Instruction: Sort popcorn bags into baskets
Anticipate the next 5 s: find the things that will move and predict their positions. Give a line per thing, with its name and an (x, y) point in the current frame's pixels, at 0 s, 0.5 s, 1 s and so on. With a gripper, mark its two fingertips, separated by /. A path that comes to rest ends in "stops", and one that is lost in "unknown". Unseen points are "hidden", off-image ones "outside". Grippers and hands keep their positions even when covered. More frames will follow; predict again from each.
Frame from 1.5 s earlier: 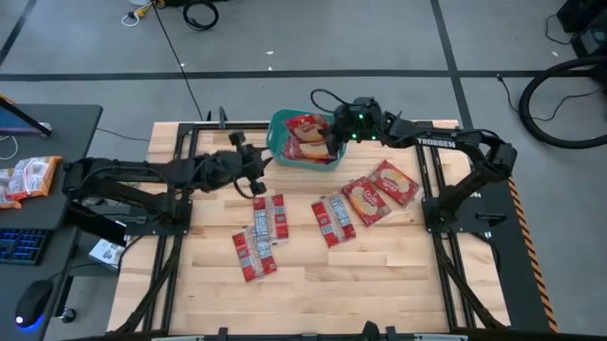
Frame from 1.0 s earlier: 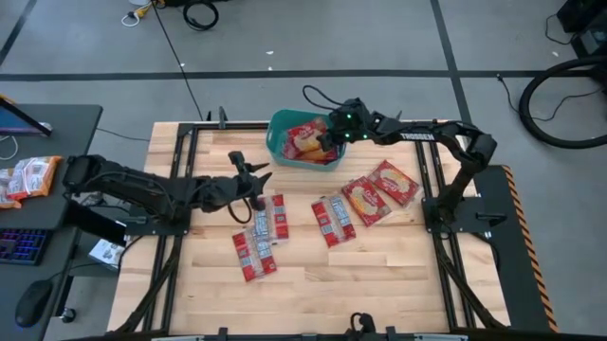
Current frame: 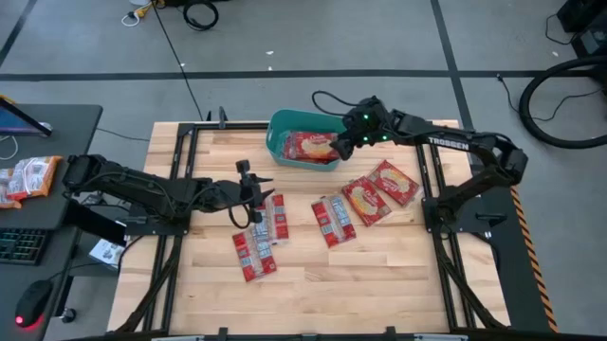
red popcorn bag: (254, 254) (254, 254) (254, 254) (255, 254) (257, 253) (259, 252) (261, 251) (265, 253) stops
robot's left gripper: (274, 179)/(276, 188) (271, 197)/(273, 205) (259, 206)/(261, 214) (252, 233)/(256, 239) (240, 238)/(243, 246) (242, 253)/(240, 261) (249, 252)/(246, 257) (251, 257)/(251, 257) (264, 253)/(264, 253) (250, 238)/(251, 244) (244, 233)/(247, 242)
robot's right gripper: (330, 146)/(337, 138) (324, 173)/(329, 159) (322, 199)/(324, 184) (315, 222)/(313, 207) (298, 231)/(295, 216) (294, 232)/(291, 217) (295, 233)/(292, 219) (297, 242)/(294, 228) (297, 265)/(290, 249) stops

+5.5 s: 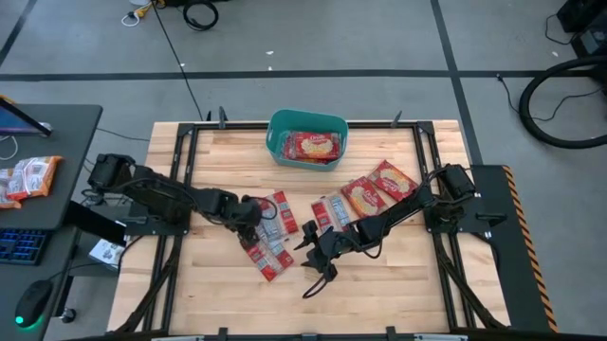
red popcorn bag: (269, 254) (270, 257) (273, 257) (275, 257) (278, 257) (279, 254) (279, 252) (292, 226) (316, 169) (314, 142) (308, 133)
robot's left gripper: (248, 226)/(252, 233) (252, 234)/(256, 239) (255, 236)/(255, 236) (263, 235)/(263, 235) (267, 230)/(267, 230) (270, 228)/(270, 228) (270, 228)/(271, 230) (267, 213)/(269, 225) (273, 212)/(274, 223) (278, 203)/(277, 213) (271, 202)/(272, 212)
robot's right gripper: (301, 265)/(295, 250) (301, 265)/(294, 250) (301, 264)/(294, 250) (294, 262)/(288, 246) (292, 249)/(290, 234) (285, 254)/(283, 241) (282, 249)/(282, 246) (299, 224)/(299, 222) (312, 161)/(312, 159) (316, 133)/(317, 132) (319, 136)/(320, 134)

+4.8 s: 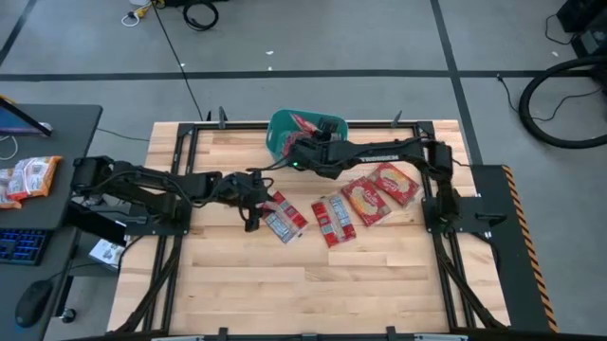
red popcorn bag: (308, 131) (309, 136) (309, 142) (309, 145) stops
robot's left gripper: (277, 201)/(277, 212) (268, 203)/(269, 213) (267, 204)/(268, 214) (266, 206)/(267, 216) (262, 210)/(263, 220) (262, 217)/(260, 227) (268, 213)/(266, 227) (273, 214)/(268, 226) (273, 213)/(267, 225) (270, 217)/(267, 223) (268, 222)/(268, 223)
robot's right gripper: (317, 133)/(318, 132) (316, 147)/(318, 142) (315, 156)/(318, 145) (313, 156)/(316, 145) (322, 156)/(326, 146) (324, 176)/(327, 165) (317, 185)/(320, 174) (315, 198)/(317, 187) (315, 205)/(316, 194) (315, 207)/(315, 196) (317, 224)/(315, 213)

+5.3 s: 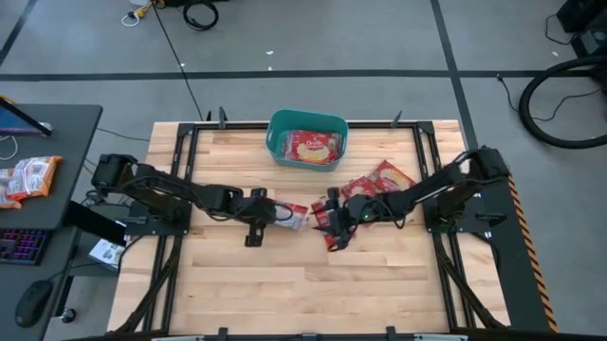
red popcorn bag: (284, 214) (286, 215) (290, 214) (292, 194) (294, 167) (302, 148) (308, 145) stops
red popcorn bag: (333, 221) (333, 221) (333, 221) (333, 221) (333, 221) (333, 221) (333, 221) (333, 221) (333, 221) (332, 222) (309, 239)
robot's left gripper: (272, 223)/(272, 223) (273, 223)/(273, 223) (275, 222)/(275, 225) (266, 211)/(266, 216) (260, 209)/(261, 214) (260, 209)/(260, 214) (260, 209)/(260, 214) (262, 209)/(262, 215) (272, 206)/(272, 213) (274, 205)/(274, 213) (273, 218)/(272, 227)
robot's right gripper: (313, 228)/(311, 215) (300, 236)/(297, 221) (296, 220)/(296, 218) (306, 195)/(306, 195) (311, 167)/(311, 166) (314, 143)/(314, 143) (321, 144)/(322, 142) (329, 141)/(333, 134) (328, 179)/(330, 170) (340, 209)/(340, 200) (302, 227)/(301, 218)

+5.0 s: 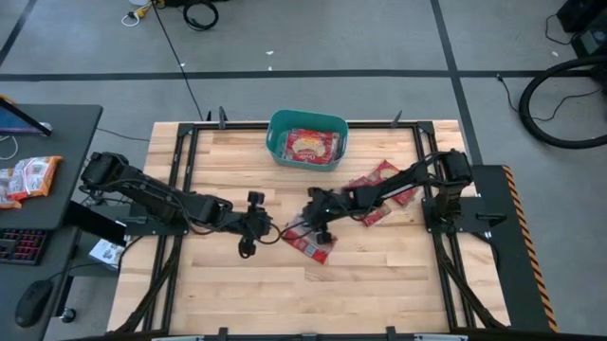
red popcorn bag: (309, 239) (309, 239) (310, 239) (310, 237) (309, 234) (309, 228) (311, 226) (311, 221) (315, 205) (317, 171) (316, 149)
robot's left gripper: (273, 218)/(272, 227) (280, 232)/(277, 241) (292, 233)/(288, 248) (294, 231)/(289, 244) (291, 236)/(290, 238) (294, 233)/(294, 233) (302, 234)/(302, 234) (299, 228)/(299, 233) (286, 217)/(286, 225) (271, 215)/(272, 222) (268, 216)/(269, 224)
robot's right gripper: (302, 227)/(301, 218) (317, 217)/(315, 208) (321, 216)/(321, 207) (320, 226)/(319, 217) (316, 238)/(314, 229) (314, 244)/(313, 234) (319, 237)/(317, 228) (320, 229)/(319, 227) (324, 210)/(323, 208) (314, 177)/(314, 175) (308, 147)/(308, 145)

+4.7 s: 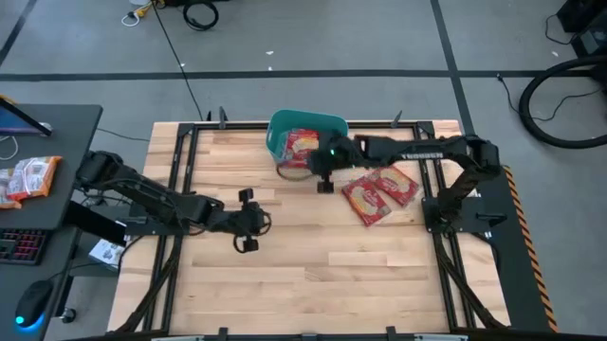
red popcorn bag: (316, 154) (316, 145) (316, 139) stops
red popcorn bag: (366, 201) (366, 201) (366, 201) (366, 201) (364, 207) (359, 222) (355, 236) (355, 242) stops
red popcorn bag: (394, 183) (394, 183) (394, 183) (394, 183) (388, 186) (373, 194) (360, 201) (356, 204) stops
robot's right gripper: (306, 167)/(306, 165) (313, 143)/(313, 141) (323, 131)/(326, 124) (341, 132)/(347, 122) (369, 159)/(376, 150) (374, 180)/(383, 174) (328, 214)/(331, 205) (339, 215)/(343, 205) (336, 218)/(340, 208) (333, 215)/(337, 205) (329, 213)/(333, 203)

